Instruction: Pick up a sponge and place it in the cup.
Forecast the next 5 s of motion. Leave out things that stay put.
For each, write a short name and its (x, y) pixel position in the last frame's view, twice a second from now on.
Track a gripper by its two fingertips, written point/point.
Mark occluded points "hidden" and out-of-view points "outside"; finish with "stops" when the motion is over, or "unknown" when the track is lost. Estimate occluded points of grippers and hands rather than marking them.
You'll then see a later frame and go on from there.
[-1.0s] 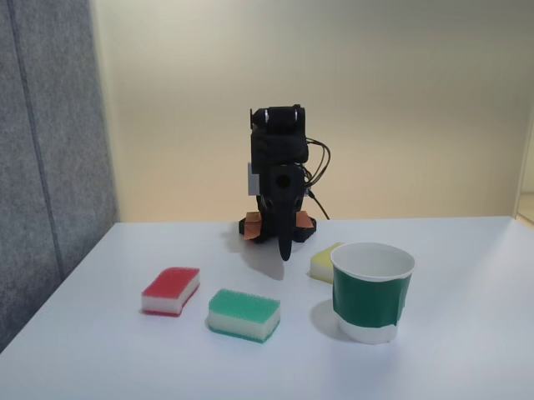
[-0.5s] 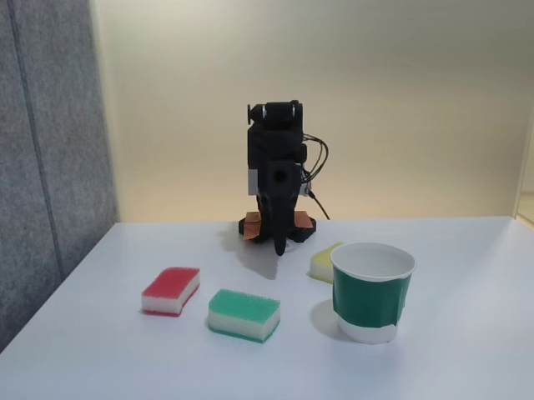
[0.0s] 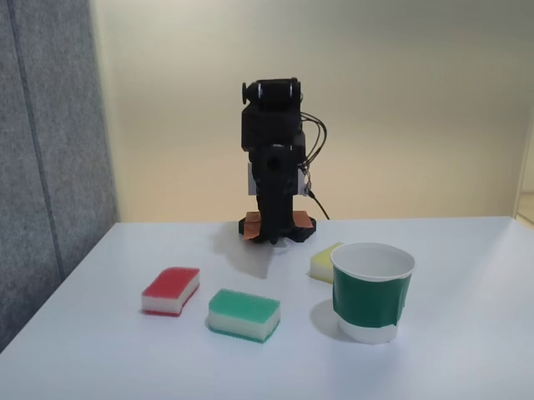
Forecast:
red and white sponge: (171, 291) (171, 291) (171, 291) (171, 291) (171, 291) (171, 291) (171, 291) (169, 291) (189, 271) (225, 235) (274, 203)
black robot gripper: (274, 241)/(274, 244) (224, 230)/(223, 233) (217, 240)/(217, 242) (209, 249)/(212, 252) (194, 258)/(201, 262) (142, 273)/(182, 274) (149, 272)/(200, 274) (146, 282)/(195, 285) (173, 266)/(212, 270) (220, 233)/(244, 239) (278, 202)/(292, 210)

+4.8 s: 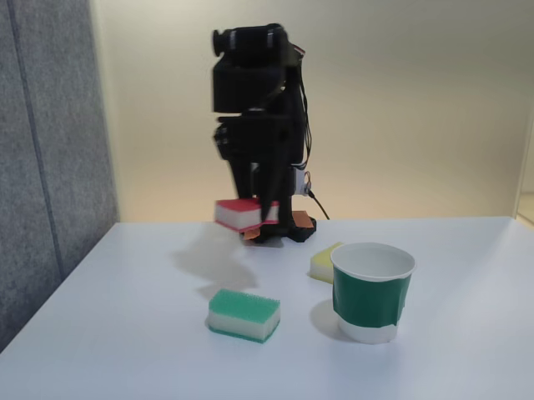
red and white sponge: (246, 214) (316, 186) (380, 189) (383, 214) (375, 254) (366, 288) stops
black robot gripper: (249, 212)/(264, 220) (322, 188)/(335, 194) (379, 185)/(403, 194) (382, 211)/(406, 220) (374, 225)/(408, 221) (361, 220)/(395, 206) (321, 167)/(325, 165) (280, 168)/(279, 167) (276, 195)/(275, 197) (276, 221)/(275, 224) (275, 248)/(275, 251)

